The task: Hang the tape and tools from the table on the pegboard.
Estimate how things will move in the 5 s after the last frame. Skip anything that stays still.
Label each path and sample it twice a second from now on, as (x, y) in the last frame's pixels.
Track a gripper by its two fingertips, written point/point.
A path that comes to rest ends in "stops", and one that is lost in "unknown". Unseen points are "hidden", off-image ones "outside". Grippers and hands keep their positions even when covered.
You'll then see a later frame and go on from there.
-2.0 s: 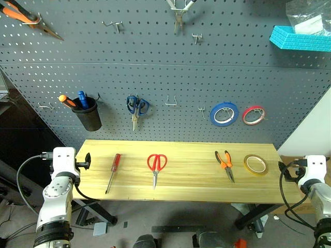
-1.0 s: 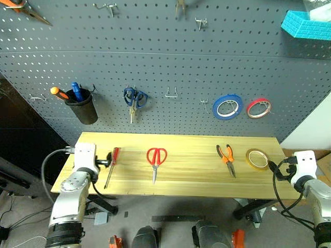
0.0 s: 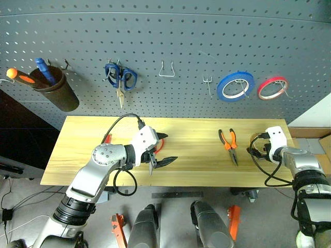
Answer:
yellow tape roll: (261, 144) (260, 144) (249, 133) (230, 114) (218, 99) (207, 96) (198, 94) stops
orange and black pliers: (230, 146) (230, 146) (229, 146) (227, 145) (226, 145) (225, 144) hidden (224, 144) (224, 144) (225, 143) (206, 132)
left gripper: (178, 157)/(168, 135) (177, 163)/(169, 141) (177, 158)/(168, 136) (174, 150)/(165, 127) (172, 145)/(162, 123) (170, 144)/(160, 122) (163, 151)/(155, 129) (163, 152)/(156, 130) (163, 153)/(156, 131) (161, 151)/(153, 131) (148, 140)/(134, 123)
right gripper: (247, 149)/(268, 145) (250, 149)/(263, 145) (238, 142)/(247, 137) (218, 129)/(224, 124) (204, 124)/(211, 116) (194, 137)/(207, 121) (202, 143)/(222, 136) (216, 145)/(234, 142) (220, 145)/(231, 144) (223, 145)/(228, 144) (206, 139)/(211, 137)

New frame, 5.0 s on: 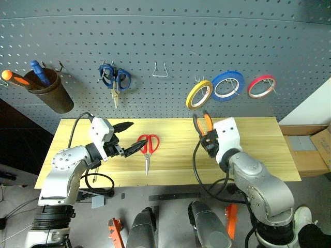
yellow tape roll: (199, 95) hidden hidden (212, 100) (213, 101) (214, 102) (213, 102) (213, 102) (213, 102) (208, 101) (208, 101)
orange and black pliers: (206, 132) (187, 83) (158, 41) (159, 38) (164, 47) (169, 58) (175, 67) (180, 75) (184, 75) (179, 75) (179, 75)
red-handled scissors: (148, 151) (148, 152) (154, 152) stops
red-handled screwdriver: (99, 157) (99, 158) (105, 156) (109, 155) (110, 154) (111, 153) (111, 153) (111, 153) hidden (111, 154) (110, 154)
left gripper: (148, 140)/(134, 123) (139, 124)/(119, 110) (129, 119)/(106, 106) (133, 114)/(110, 101) (138, 110)/(115, 96) (142, 106)/(119, 91) (144, 107)/(123, 93) (147, 109)/(126, 95) (149, 127)/(130, 117) (153, 159)/(131, 153) (156, 162)/(138, 157)
right gripper: (206, 139)/(211, 137) (184, 92)/(190, 89) (155, 50)/(161, 48) (157, 49)/(163, 46) (162, 59)/(169, 56) (167, 70)/(174, 67) (167, 58)/(185, 51) (166, 45)/(197, 36) (184, 64)/(209, 59) (171, 144)/(185, 127) (169, 150)/(182, 132)

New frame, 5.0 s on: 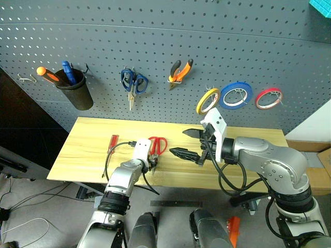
red-handled scissors: (156, 152) (153, 150) (140, 139) (112, 116) (110, 97) (117, 92) (125, 94) (125, 90) (126, 95) (126, 93) (127, 89)
left gripper: (156, 162)/(138, 157) (151, 159)/(145, 157) (138, 149)/(134, 148) (111, 128)/(106, 127) (109, 110)/(103, 108) (114, 104)/(109, 102) (120, 106)/(115, 104) (120, 103)/(116, 101) (122, 106)/(117, 104) (128, 125)/(111, 117) (108, 143)/(86, 139)
right gripper: (169, 150)/(182, 132) (177, 152)/(189, 132) (180, 149)/(191, 127) (182, 135)/(195, 111) (183, 124)/(197, 101) (181, 121)/(195, 98) (180, 122)/(195, 99) (178, 121)/(192, 98) (170, 112)/(185, 87) (168, 115)/(185, 90) (154, 140)/(172, 122)

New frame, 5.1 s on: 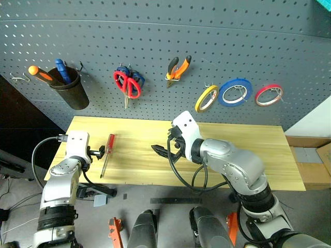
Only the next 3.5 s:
orange and black pliers: (177, 71) (175, 63) (174, 63) (177, 64) (177, 68) (177, 73) (177, 74) hidden
red-handled scissors: (127, 88) (120, 81) (118, 82) (121, 82) (123, 84) (125, 88) (125, 88) (130, 91)
red-handled screwdriver: (107, 154) (103, 151) (100, 153) (90, 128) (68, 79) (37, 21) (47, 47) hidden
left gripper: (103, 146)/(80, 144) (113, 143)/(92, 142) (103, 146)/(98, 146) (95, 121)/(88, 120) (73, 70)/(62, 69) (42, 7)/(27, 6) (48, 27)/(25, 27) (88, 5)/(38, 0)
right gripper: (151, 146)/(169, 130) (144, 141)/(160, 127) (143, 136)/(158, 122) (140, 128)/(156, 104) (135, 120)/(151, 89) (131, 111)/(145, 79) (129, 107)/(144, 77) (139, 103)/(155, 73)

